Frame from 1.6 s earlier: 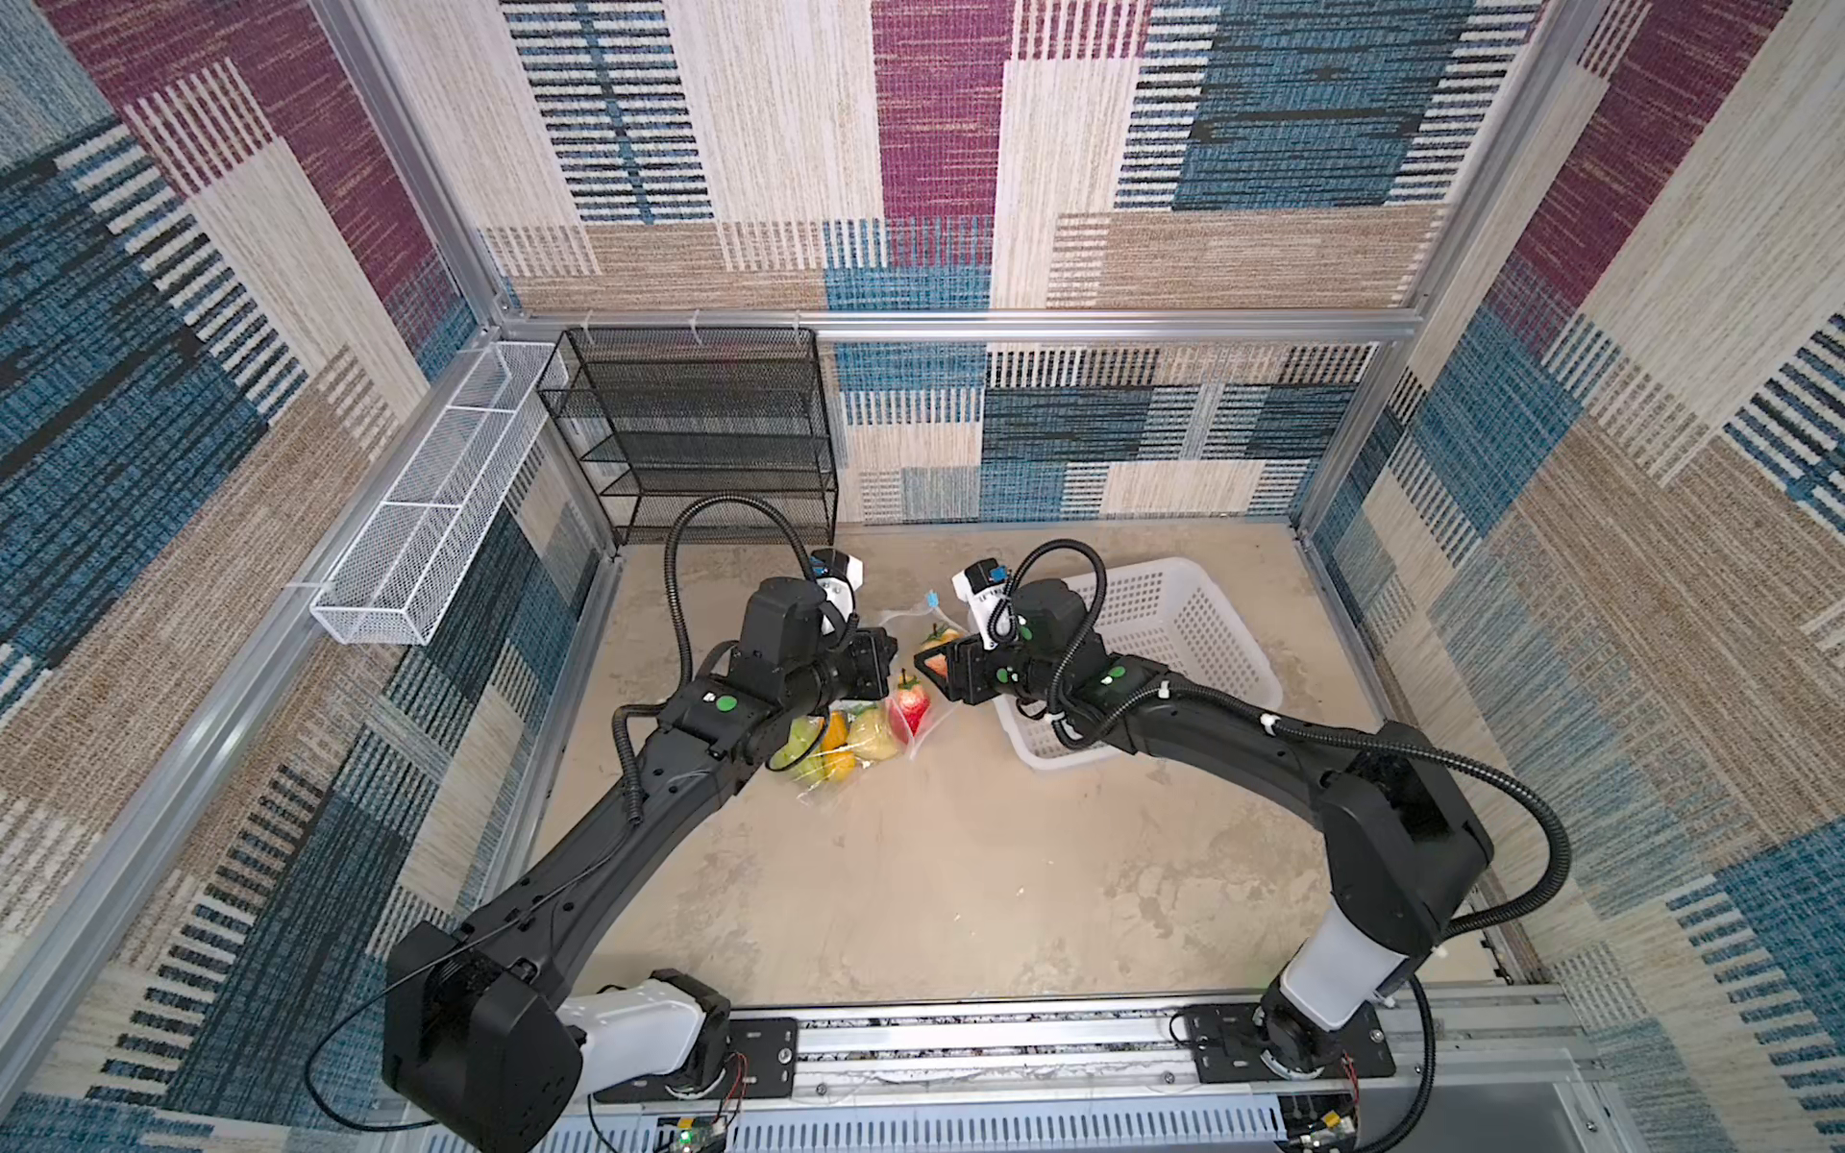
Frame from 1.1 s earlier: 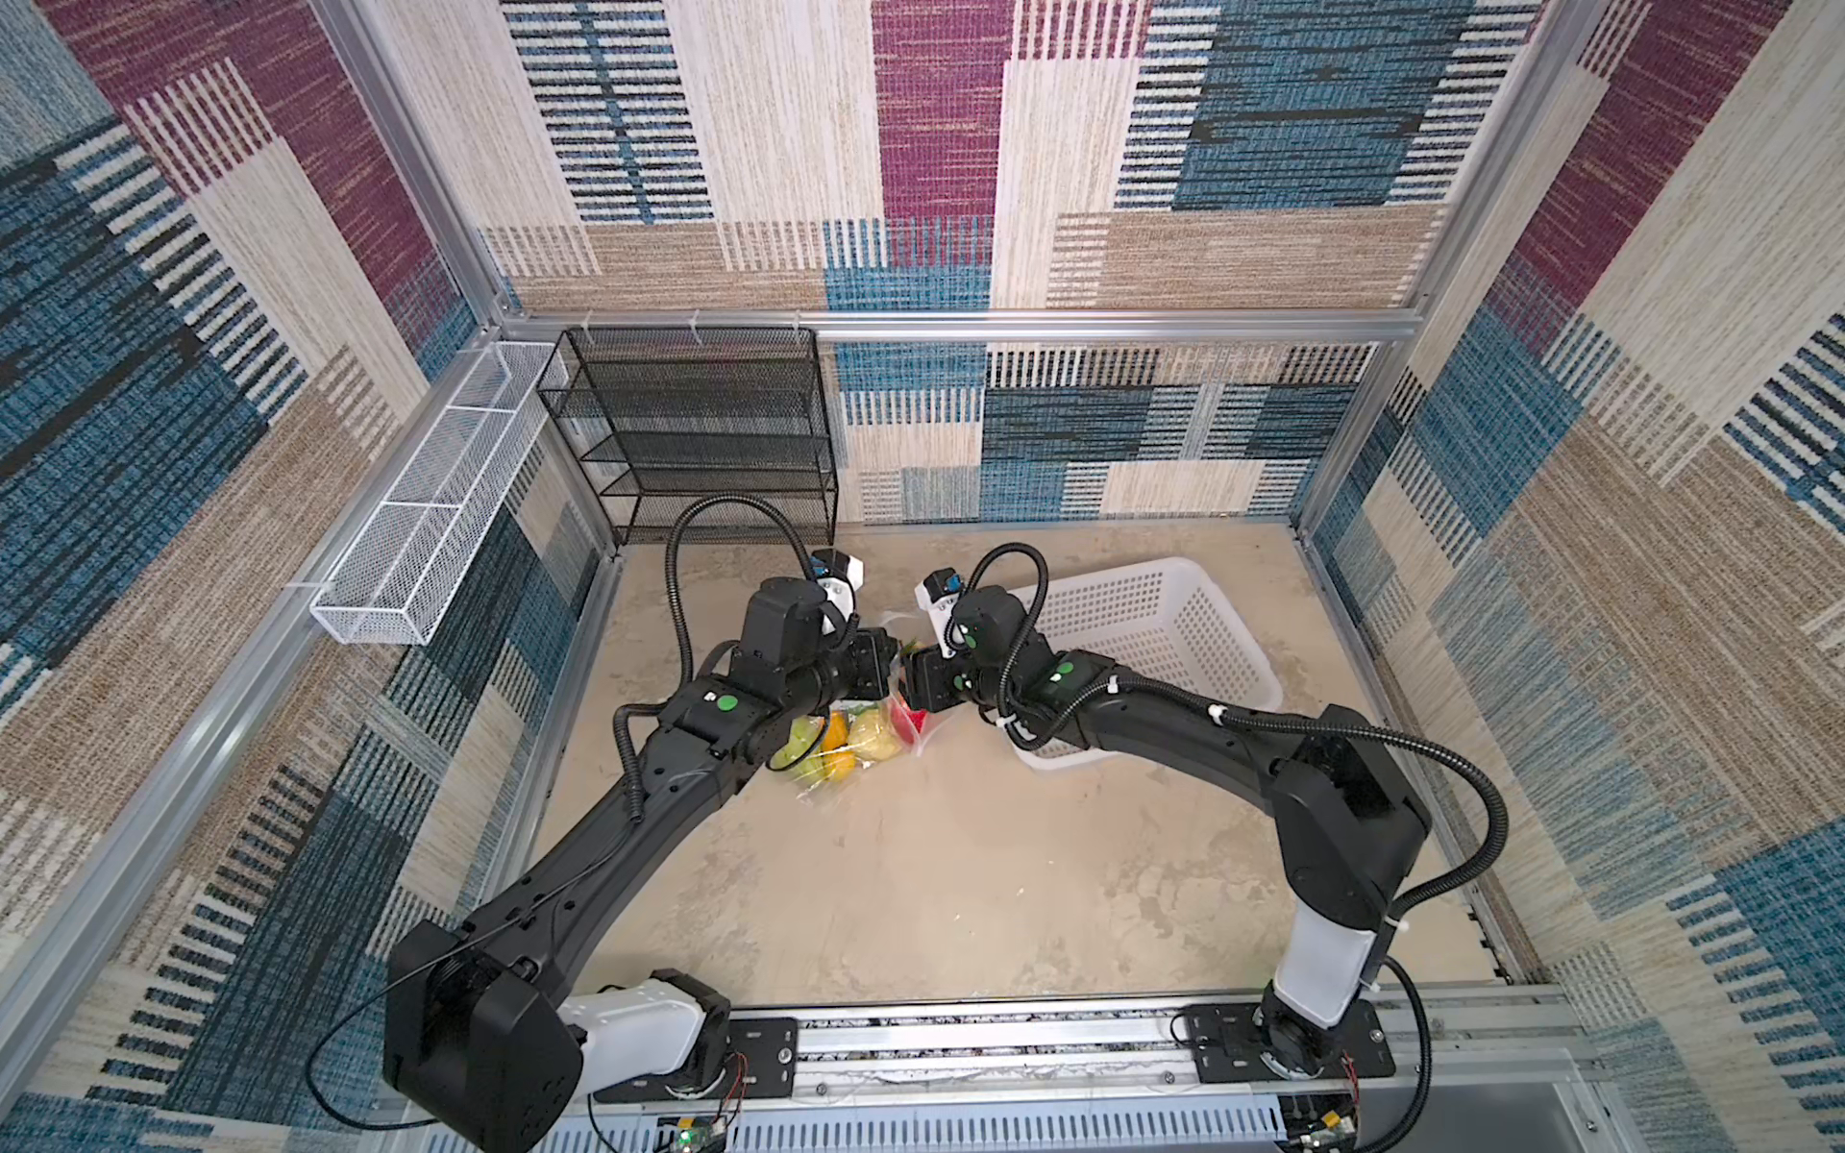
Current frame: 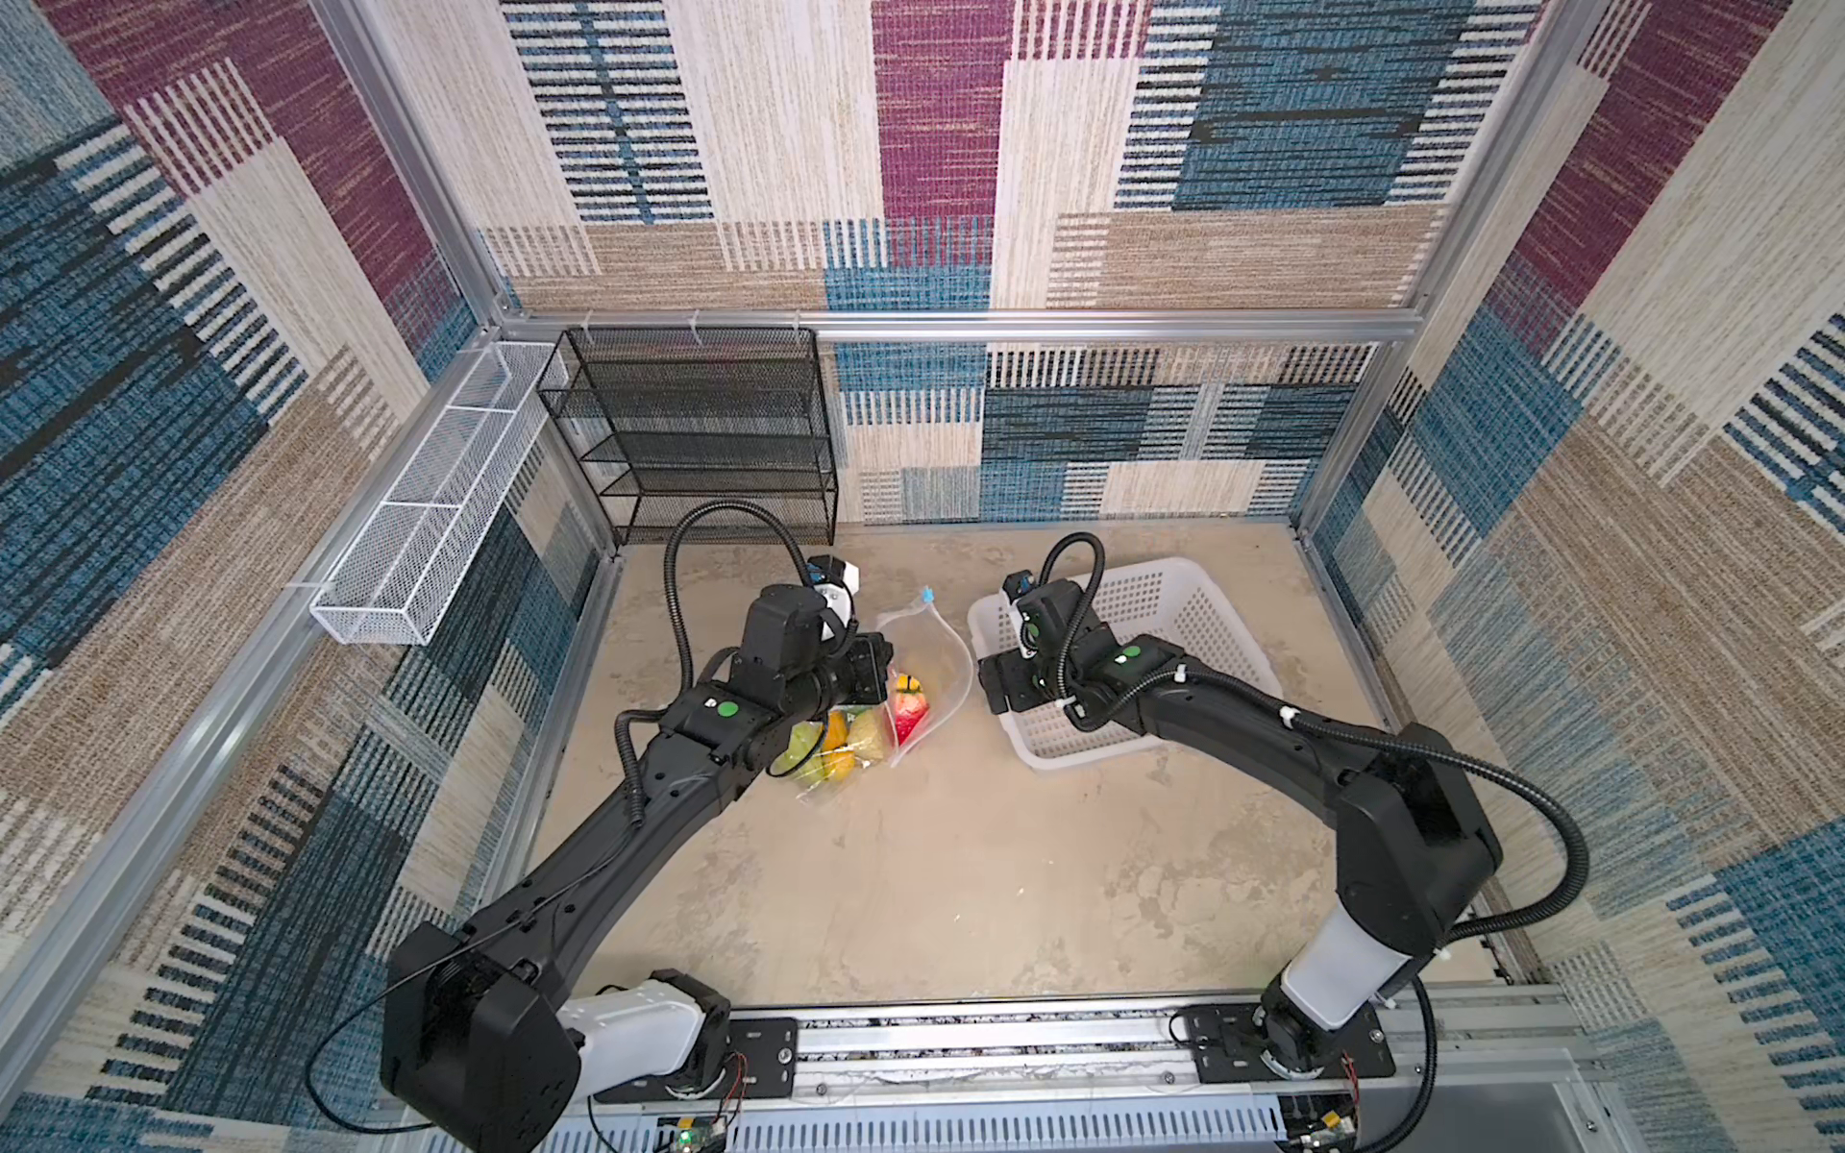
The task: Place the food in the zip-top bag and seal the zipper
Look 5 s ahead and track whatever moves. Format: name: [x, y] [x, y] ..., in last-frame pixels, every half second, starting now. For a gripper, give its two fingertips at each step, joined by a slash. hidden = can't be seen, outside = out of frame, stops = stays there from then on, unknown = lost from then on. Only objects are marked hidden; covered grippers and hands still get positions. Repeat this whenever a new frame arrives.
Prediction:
clear zip-top bag with toy fruit: [876, 703] [876, 703] [876, 703] [876, 703] [876, 703] [872, 697] [917, 669] [937, 675] [947, 687] stops
white plastic basket: [1127, 660] [1162, 649] [1196, 637] stops
robot's left gripper: [890, 649]/[891, 649] [889, 648]/[890, 648] [889, 648]/[890, 648] [890, 649]/[891, 648] [891, 648]/[892, 648] [894, 649]/[895, 649] [910, 620]/[911, 620] [928, 655]/[954, 649] [853, 605]/[884, 598] [916, 658]/[929, 655] [938, 655]/[949, 653]
robot's right gripper: [983, 677]/[1044, 656] [1017, 679]/[1081, 664] [1044, 655]/[1109, 645] [943, 657]/[979, 640] [933, 633]/[956, 622] [939, 623]/[939, 623] [919, 575]/[919, 575] [925, 606]/[925, 606] [944, 623]/[944, 623] [935, 632]/[938, 630] [921, 646]/[950, 615]

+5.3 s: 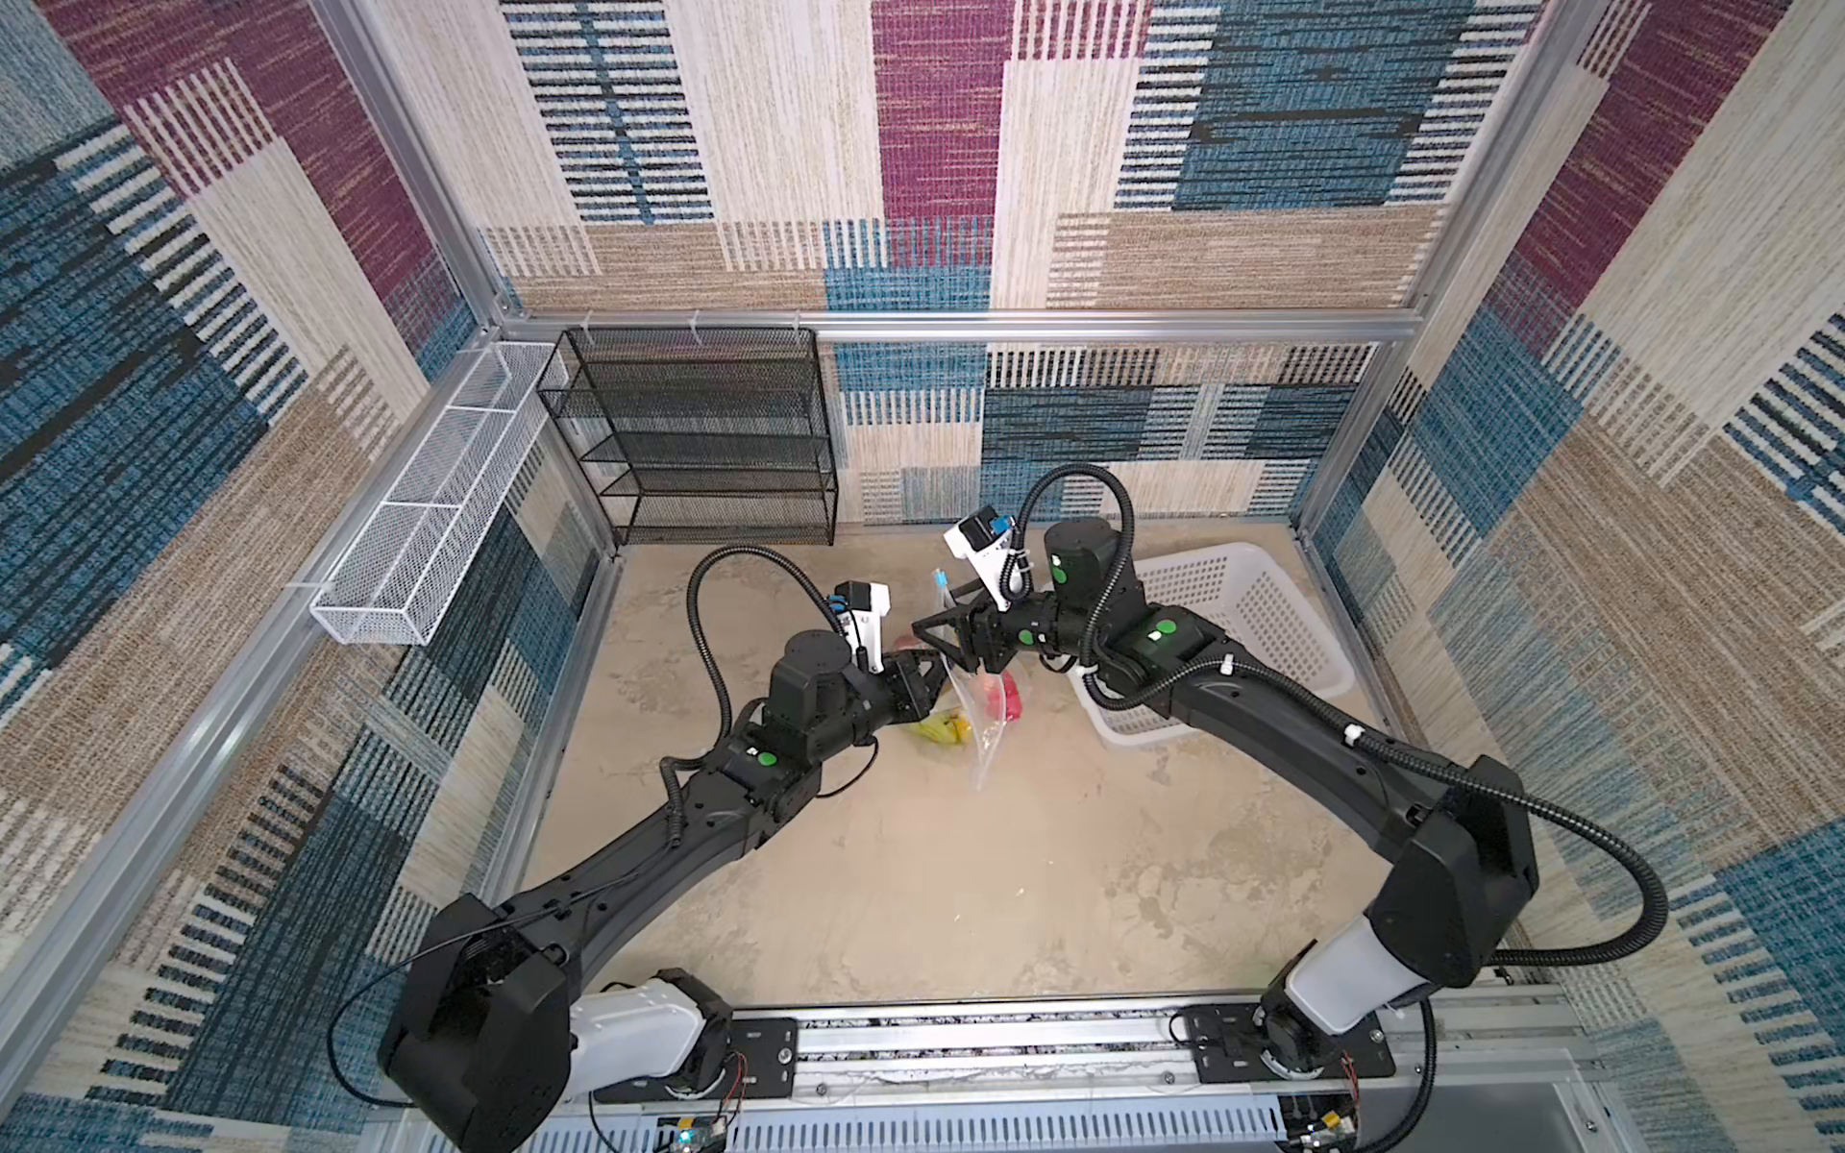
clear zip-top bag with toy fruit: [960, 689] [951, 686] [922, 669] [911, 709] [912, 709] [914, 709] [914, 709] [914, 709] [908, 711] stops
robot's left gripper: [943, 657]/[954, 655] [934, 636]/[946, 634] [838, 559]/[863, 561] [866, 582]/[894, 603] [896, 608]/[919, 628] [915, 623]/[917, 625] [915, 623]/[915, 623] [916, 624]/[917, 625] [913, 627]/[914, 628] [911, 634]/[912, 635] [894, 625]/[895, 625]
robot's right gripper: [914, 628]/[941, 603] [938, 593]/[938, 593] [924, 567]/[924, 567] [930, 646]/[930, 646] [931, 637]/[931, 637] [930, 636]/[930, 636] [931, 629]/[943, 602] [917, 618]/[923, 603] [920, 625]/[921, 621] [928, 650]/[929, 647] [942, 664]/[944, 660]

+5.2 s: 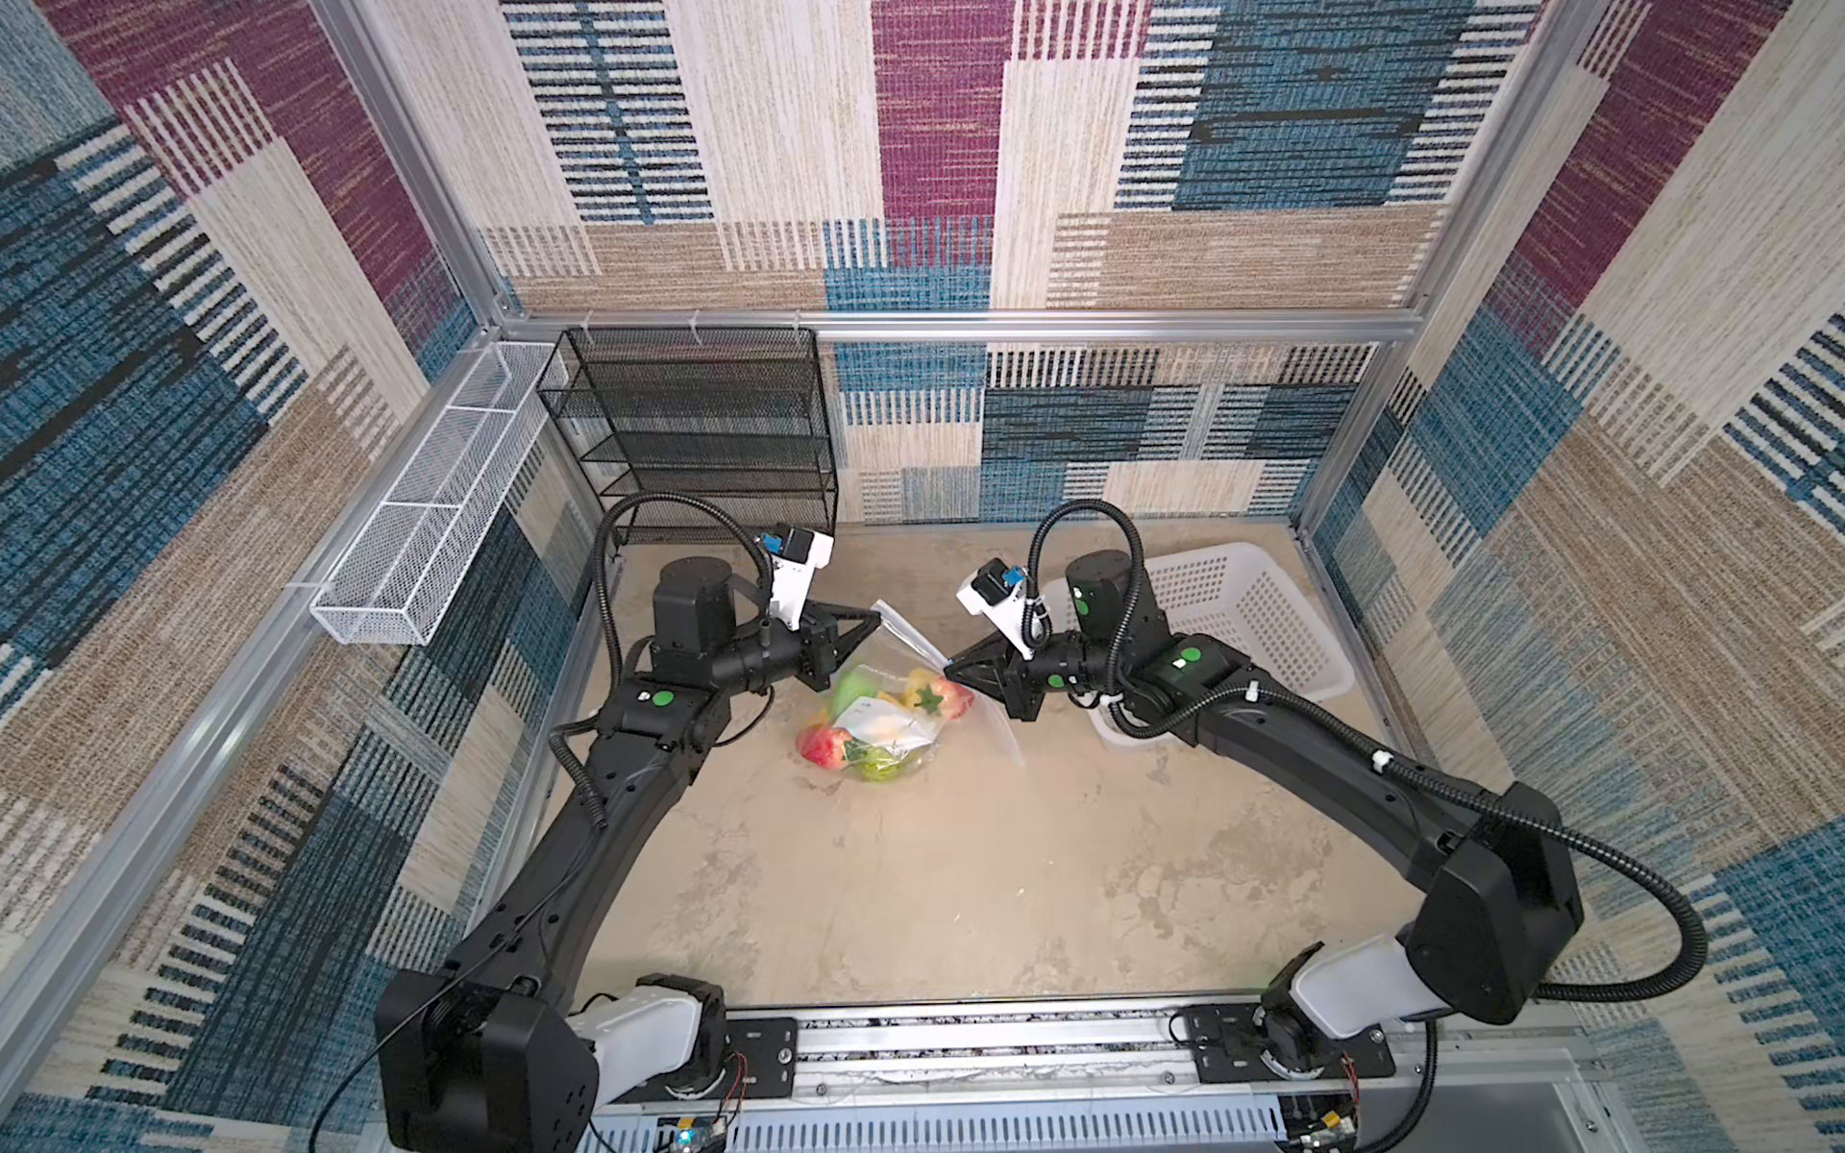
clear zip-top bag with toy fruit: [894, 706] [889, 704] [883, 702] [879, 700] [879, 700] [878, 695] [879, 692] [876, 695] [870, 732] [868, 783] [869, 762]
robot's left gripper: [875, 615]/[876, 616] [838, 603]/[839, 603] [836, 604]/[837, 604] [831, 601]/[832, 601] [825, 602]/[826, 602] [826, 590]/[827, 591] [828, 591]/[829, 591] [781, 582]/[819, 583] [642, 604]/[695, 578] [652, 602]/[700, 575] [663, 600]/[707, 573]
robot's right gripper: [948, 673]/[950, 670] [964, 697]/[966, 694] [987, 724]/[990, 721] [1004, 740]/[1006, 737] [1006, 743]/[1008, 739] [970, 693]/[1002, 658] [920, 678]/[935, 660] [895, 661]/[895, 661] [876, 700]/[876, 700] [886, 685]/[886, 685] [885, 652]/[893, 647]

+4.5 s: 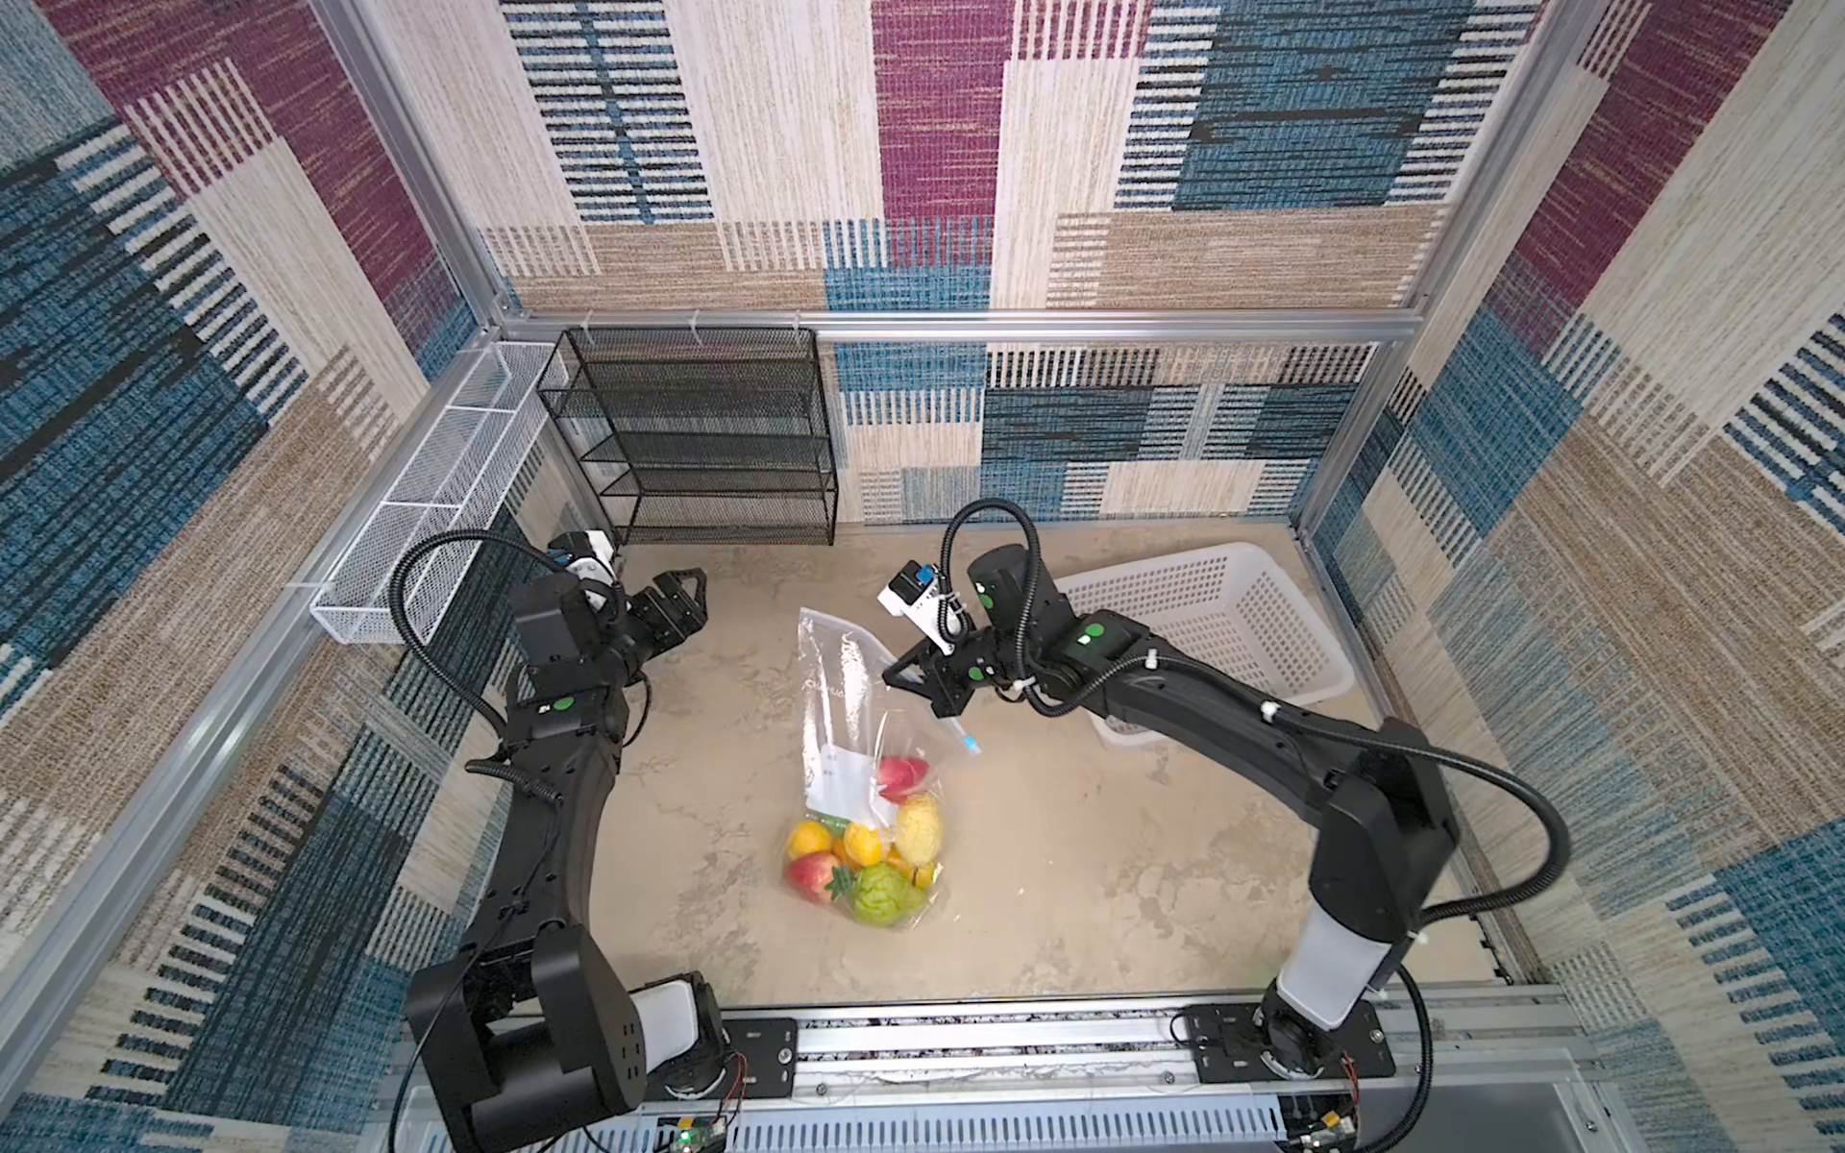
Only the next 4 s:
clear zip-top bag with toy fruit: [868, 778] [869, 761] [870, 744] stops
white plastic basket: [1196, 637] [1196, 637] [1196, 637] [1196, 642] [1196, 649] [1204, 669] [1215, 692] stops
robot's left gripper: [653, 601]/[701, 575] [663, 600]/[707, 573] [662, 593]/[710, 564] [691, 594]/[738, 568] [706, 608]/[756, 585] [711, 676]/[769, 655] [700, 686]/[766, 676] [704, 702]/[770, 696] [697, 713]/[761, 709]
robot's right gripper: [885, 679]/[885, 679] [881, 651]/[895, 642] [966, 605]/[1022, 584] [1147, 636]/[1214, 635] [1150, 657]/[1215, 652] [1169, 662]/[1240, 659] [1186, 673]/[1259, 674] stops

